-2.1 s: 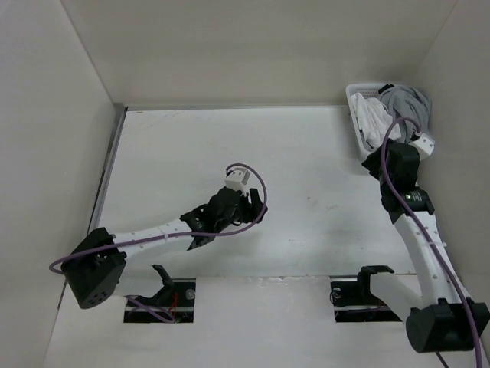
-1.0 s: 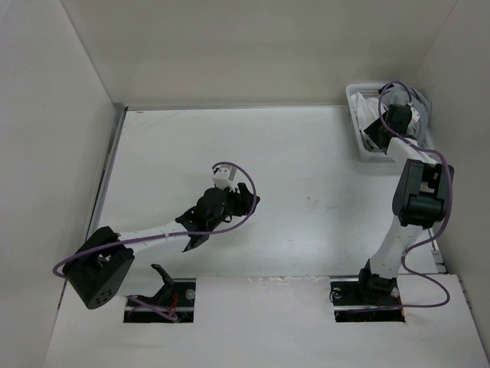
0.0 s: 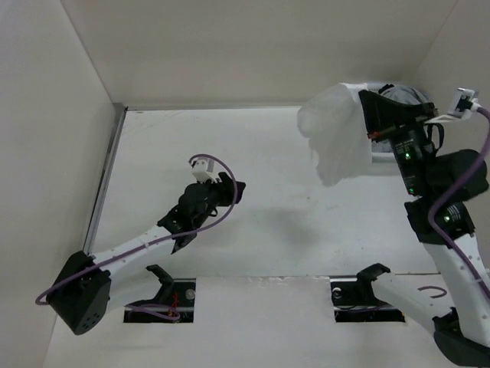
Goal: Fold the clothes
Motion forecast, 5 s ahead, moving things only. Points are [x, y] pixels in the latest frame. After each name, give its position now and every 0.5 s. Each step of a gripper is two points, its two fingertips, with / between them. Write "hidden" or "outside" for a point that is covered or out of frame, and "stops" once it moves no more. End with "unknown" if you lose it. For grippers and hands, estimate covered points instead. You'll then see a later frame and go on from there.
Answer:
white tank top: [335, 133] [290, 164] [246, 182] [234, 187] [234, 187] [234, 187] [234, 187] [240, 194] [245, 197] [247, 197] [244, 193]
robot's left gripper: [231, 183]/[244, 182] [196, 181]/[207, 176] [192, 202]/[204, 196] [180, 209]/[190, 202] [178, 215]/[188, 207] [180, 212]/[189, 205] [178, 211]/[188, 204] [189, 217]/[199, 211] [204, 231]/[211, 228] [213, 237]/[222, 234] [211, 218]/[214, 217]
robot's right gripper: [362, 87]/[362, 87] [269, 126]/[269, 126] [276, 153]/[276, 153] [228, 240]/[238, 238] [235, 235]/[235, 235] [228, 237]/[237, 235] [225, 239]/[225, 239] [272, 226]/[272, 226] [291, 221]/[291, 221] [285, 221]/[285, 221] [284, 210]/[284, 210]

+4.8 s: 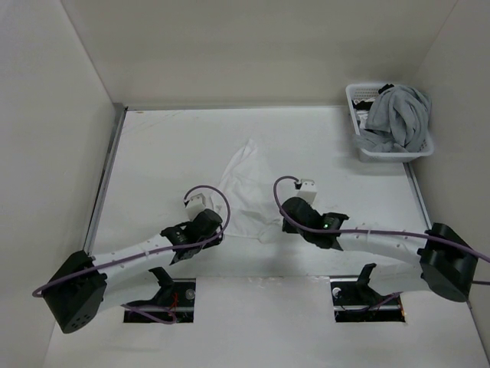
white tank top: [247, 197] [239, 187] [237, 205] [246, 199] [241, 175] [241, 175] [242, 175] [243, 175] [245, 176] [248, 180] [249, 167]
robot's left gripper: [215, 235]/[218, 234] [183, 154]/[185, 153] [151, 107]/[154, 106] [196, 111]/[199, 110] [198, 153]/[205, 149] [183, 205]/[193, 198] [191, 212]/[195, 209] [184, 211]/[194, 207] [194, 215]/[202, 211] [198, 207]/[200, 206] [180, 160]/[182, 159]
robot's right gripper: [284, 219]/[284, 219] [290, 178]/[290, 178] [329, 133]/[329, 133] [295, 107]/[295, 107] [293, 144]/[293, 144] [290, 213]/[297, 214] [284, 216]/[285, 216] [289, 207]/[289, 207] [294, 209]/[294, 209] [298, 205]/[298, 205] [319, 182]/[319, 182]

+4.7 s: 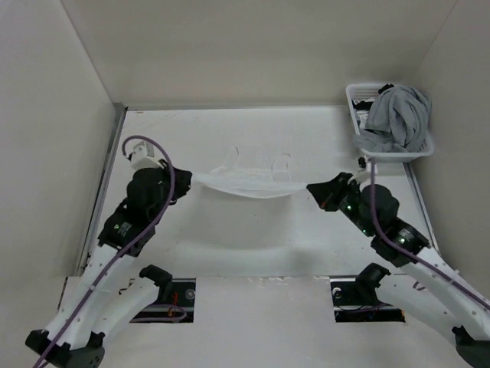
white tank top: [250, 182] [249, 156] [248, 130] [248, 168] [245, 194] [243, 187] [243, 169] [241, 169] [241, 169] [241, 169] [240, 180]
robot's left gripper: [189, 173]/[191, 172] [190, 145]/[192, 144] [185, 92]/[186, 90] [195, 195]/[196, 194] [196, 219]/[198, 218] [187, 171]/[188, 169] [188, 147]/[194, 140] [191, 196]/[197, 189] [194, 198]/[199, 193] [196, 194]/[199, 190] [195, 191]/[196, 189]
robot's right gripper: [308, 185]/[308, 185] [308, 164]/[308, 164] [304, 97]/[304, 97] [298, 201]/[298, 201] [293, 235]/[293, 235] [293, 166]/[293, 166] [282, 134]/[287, 137] [291, 184]/[294, 185] [287, 191]/[291, 193] [286, 189]/[287, 190] [290, 187]/[290, 187]

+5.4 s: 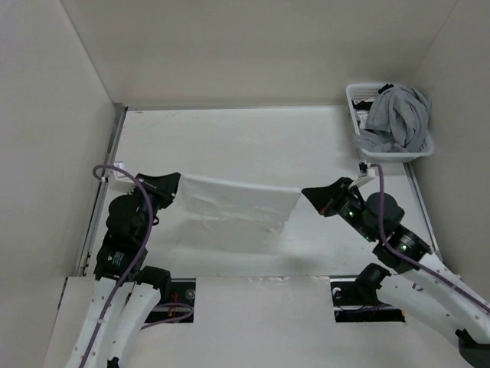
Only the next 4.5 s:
white tank top: [238, 202] [245, 209] [250, 191] [251, 200] [250, 204] [250, 204] [272, 199] [261, 200] [256, 201] [256, 201]
robot's left gripper: [178, 174]/[179, 173] [194, 176]/[195, 174] [204, 163]/[205, 161] [198, 194]/[200, 192] [194, 212]/[199, 207] [186, 210]/[191, 205] [203, 209]/[209, 205] [210, 205]/[216, 202] [197, 201]/[203, 196] [200, 205]/[208, 199]
robot's right gripper: [302, 188]/[302, 188] [297, 178]/[297, 178] [298, 164]/[298, 164] [302, 199]/[302, 199] [298, 218]/[304, 221] [296, 205]/[297, 205] [310, 185]/[310, 185] [269, 180]/[269, 180] [229, 199]/[236, 199] [318, 177]/[318, 177]

